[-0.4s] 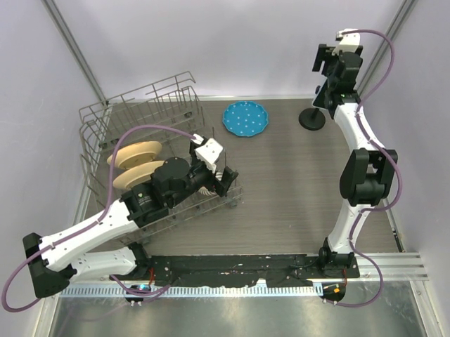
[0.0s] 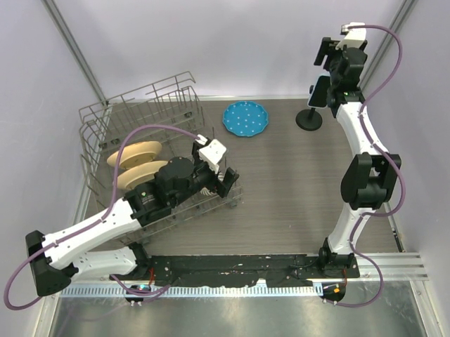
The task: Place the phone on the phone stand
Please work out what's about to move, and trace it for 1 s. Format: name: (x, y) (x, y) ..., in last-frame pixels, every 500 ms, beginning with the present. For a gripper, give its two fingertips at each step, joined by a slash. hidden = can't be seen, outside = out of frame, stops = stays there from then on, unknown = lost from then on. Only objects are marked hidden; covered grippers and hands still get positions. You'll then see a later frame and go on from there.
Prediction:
robot's left gripper: (219, 156)/(238, 174) (219, 157)/(239, 175) (205, 150)/(227, 167)
robot's right gripper: (323, 48)/(346, 49) (295, 76)/(319, 79) (347, 152)/(371, 166)

